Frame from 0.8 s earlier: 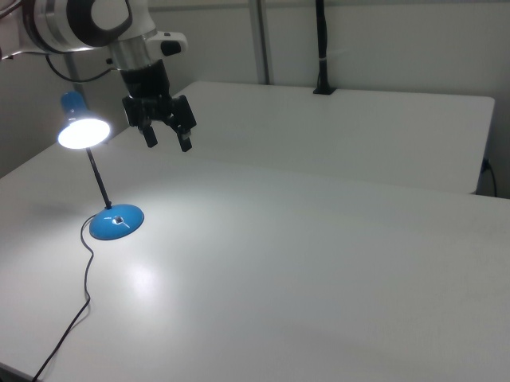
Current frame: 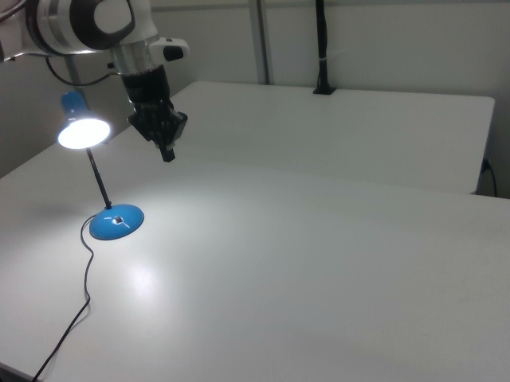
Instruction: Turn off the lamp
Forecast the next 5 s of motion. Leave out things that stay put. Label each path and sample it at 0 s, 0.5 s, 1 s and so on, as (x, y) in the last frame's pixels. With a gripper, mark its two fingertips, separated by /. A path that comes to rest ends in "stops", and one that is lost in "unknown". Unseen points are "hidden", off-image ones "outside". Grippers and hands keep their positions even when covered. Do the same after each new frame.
gripper: (172, 159)/(172, 159) (145, 189)/(145, 189) (126, 213)/(126, 213) (128, 215)/(128, 215) (119, 219)/(119, 219) (119, 224)/(118, 224) (120, 223)/(119, 223) (121, 221)/(121, 221) (121, 221)/(121, 221) (124, 227)/(123, 227) (140, 224)/(140, 224)

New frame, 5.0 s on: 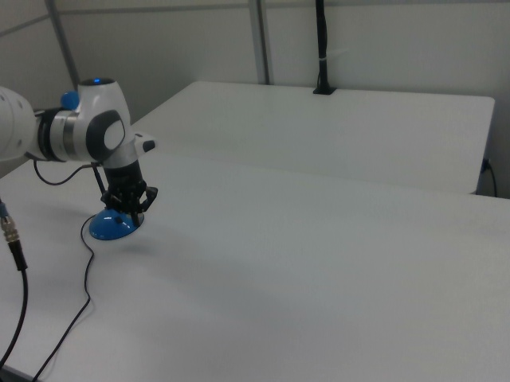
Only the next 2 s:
gripper: (139, 225)/(139, 225) (157, 194)/(157, 194) (161, 164)/(160, 164) (176, 160)/(161, 160) (187, 154)/(151, 152)

